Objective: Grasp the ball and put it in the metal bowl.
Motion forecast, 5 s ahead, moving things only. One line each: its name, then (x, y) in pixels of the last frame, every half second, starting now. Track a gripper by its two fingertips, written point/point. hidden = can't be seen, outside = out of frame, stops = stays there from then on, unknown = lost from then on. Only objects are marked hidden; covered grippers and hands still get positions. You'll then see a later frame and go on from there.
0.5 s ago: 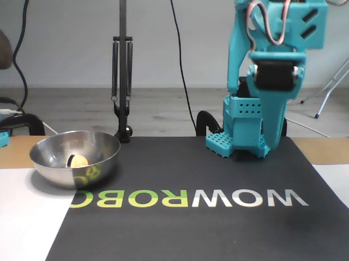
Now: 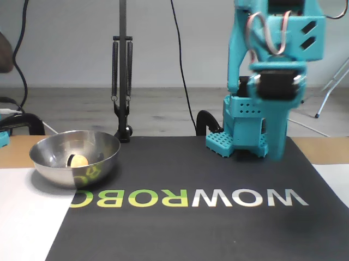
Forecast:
gripper: (278, 159)/(278, 159) (278, 150)/(278, 150) (276, 139)/(276, 139) (273, 142)/(273, 142) (274, 150)/(274, 150) (268, 164)/(268, 164) (266, 170)/(266, 170) stops

